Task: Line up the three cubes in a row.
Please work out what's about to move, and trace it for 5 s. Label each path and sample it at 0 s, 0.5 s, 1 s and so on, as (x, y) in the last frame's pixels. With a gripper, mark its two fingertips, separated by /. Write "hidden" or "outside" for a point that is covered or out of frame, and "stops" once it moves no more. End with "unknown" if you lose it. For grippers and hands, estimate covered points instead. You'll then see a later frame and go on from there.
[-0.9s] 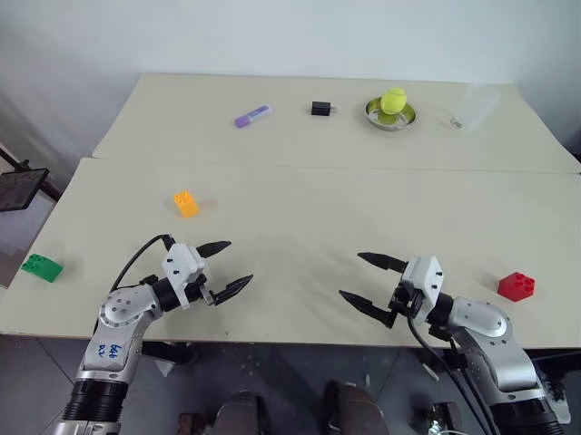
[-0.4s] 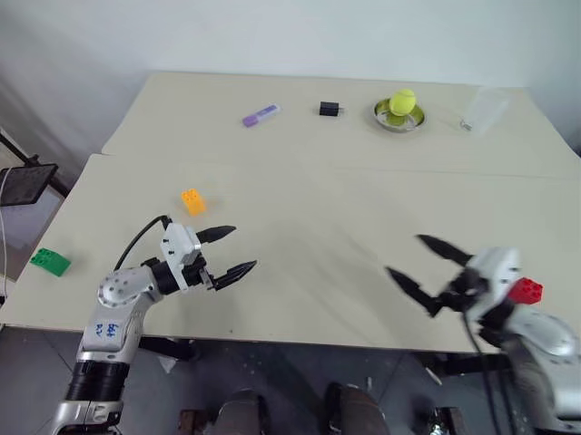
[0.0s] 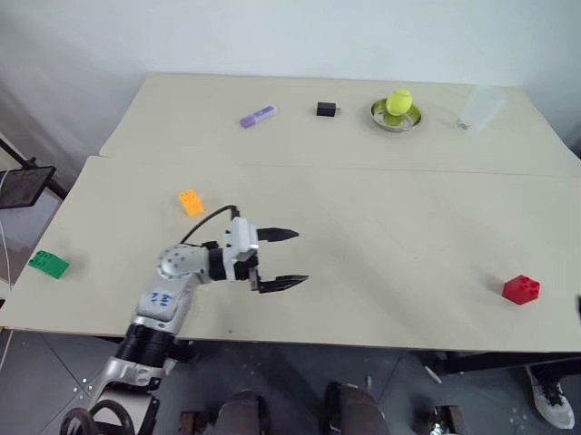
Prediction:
red toy block: (520, 290) (519, 287) (525, 290) (424, 252) (337, 242) (327, 250) (326, 251) (328, 251) stops
green toy block: (48, 265) (48, 267) (53, 263) (41, 271) (36, 273) (36, 272) (38, 270) (40, 269) hidden hidden hidden
left gripper: (300, 235)/(309, 276) (311, 240)/(318, 284) (308, 239)/(316, 281) (287, 242)/(298, 282) (233, 247)/(254, 279) (172, 234)/(207, 253) (104, 252)/(134, 254) (34, 279)/(55, 263) (25, 279)/(49, 254) (31, 273)/(60, 237) (37, 261)/(53, 240)
right gripper: outside (579, 272)/(531, 260) (531, 280)/(506, 280) (423, 242)/(407, 256) (338, 226)/(332, 252) (332, 220)/(332, 257) (331, 229)/(329, 272) (330, 241)/(326, 288) (326, 245)/(322, 293) stops

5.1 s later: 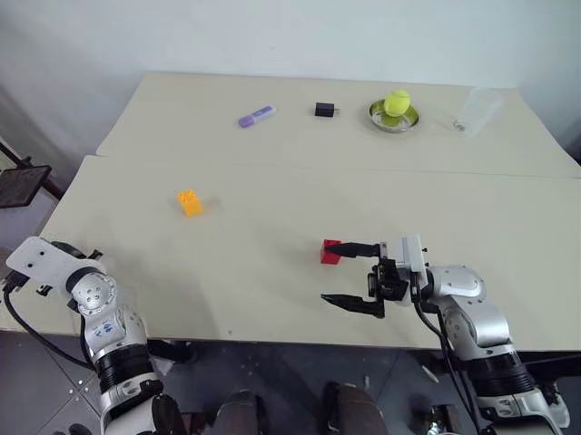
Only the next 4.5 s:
green toy block: hidden (212, 196) (263, 234) (284, 249) (287, 250) (289, 250) (288, 250) (288, 249) (285, 250) (282, 250)
orange toy block: (190, 203) (190, 203) (188, 202) (188, 202) (191, 202) (193, 202) (192, 202) (201, 208) (219, 225) (237, 241)
left gripper: (38, 258)/(51, 242) (199, 189)/(214, 203) (257, 223)/(261, 240) (234, 240)/(243, 263) (113, 259)/(153, 272) (134, 227)/(176, 229) (165, 204)/(205, 201) (186, 201)/(220, 202) (210, 215)/(228, 223) (234, 228)/(237, 245)
right gripper: (324, 247)/(320, 295) (365, 257)/(357, 302) (377, 263)/(365, 307) (368, 254)/(354, 299) (342, 231)/(330, 277) (341, 237)/(331, 284) (338, 243)/(329, 290) (337, 247)/(328, 294) (345, 252)/(334, 298) (354, 256)/(341, 302)

